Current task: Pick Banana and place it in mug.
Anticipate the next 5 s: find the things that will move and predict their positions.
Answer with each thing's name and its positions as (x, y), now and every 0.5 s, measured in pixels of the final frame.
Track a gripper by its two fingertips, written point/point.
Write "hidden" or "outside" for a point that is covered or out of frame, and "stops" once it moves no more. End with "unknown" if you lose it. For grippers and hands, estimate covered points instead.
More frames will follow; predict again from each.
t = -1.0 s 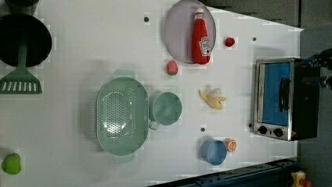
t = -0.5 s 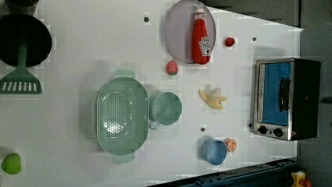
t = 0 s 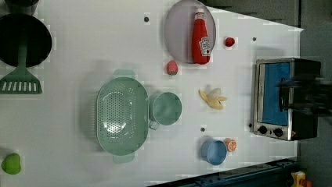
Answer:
peeled toy banana: (213, 99) (213, 99) (213, 98) (213, 98) (212, 97) (230, 90) (248, 98) (229, 107) (199, 112) (177, 114) (171, 112)
black two-finger gripper: (277, 85)/(287, 106) (229, 101)/(243, 109) (209, 102)/(220, 104) (209, 98)/(217, 99) (209, 98)/(216, 98) (226, 91)/(233, 92) (243, 99)/(250, 99) (224, 107)/(231, 108) (194, 111)/(201, 111) (182, 108)/(191, 111) (200, 93)/(213, 104)

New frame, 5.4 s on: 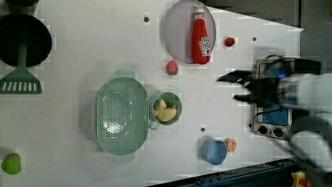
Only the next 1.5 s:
black two-finger gripper: (217, 80)/(233, 97) (253, 84)/(267, 100) (289, 88)/(302, 103) (321, 91)/(330, 105)

